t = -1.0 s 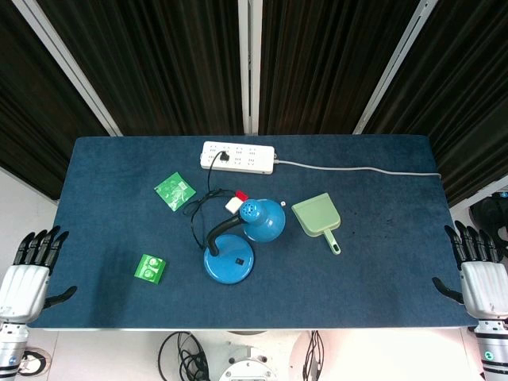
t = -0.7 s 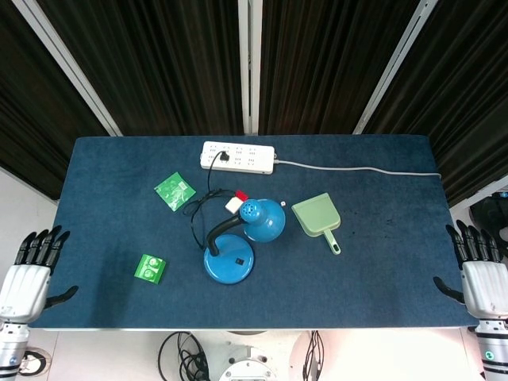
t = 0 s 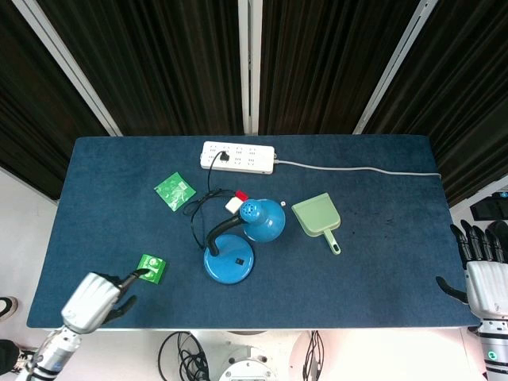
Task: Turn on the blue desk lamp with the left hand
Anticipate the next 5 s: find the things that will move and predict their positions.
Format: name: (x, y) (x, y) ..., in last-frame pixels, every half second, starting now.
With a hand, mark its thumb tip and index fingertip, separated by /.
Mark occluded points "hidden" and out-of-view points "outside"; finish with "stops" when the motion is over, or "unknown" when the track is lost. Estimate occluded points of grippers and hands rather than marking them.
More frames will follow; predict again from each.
left robot hand: (135, 298)/(148, 271) (187, 295)/(206, 270) (210, 294)/(234, 266) (219, 294)/(244, 263) (217, 291)/(242, 261) (217, 292)/(242, 262) (218, 293)/(243, 263) (218, 294)/(244, 263) (219, 294)/(243, 264) (208, 294)/(230, 266) (153, 287)/(165, 253)
right robot hand: (437, 278)/(452, 225) (448, 278)/(467, 225) (456, 276)/(480, 223) (461, 275)/(487, 223) (464, 275)/(491, 223) (463, 276)/(489, 224) (462, 277)/(488, 225) (463, 277)/(488, 225) (463, 278)/(488, 225) (461, 277)/(487, 225) (458, 277)/(482, 224)

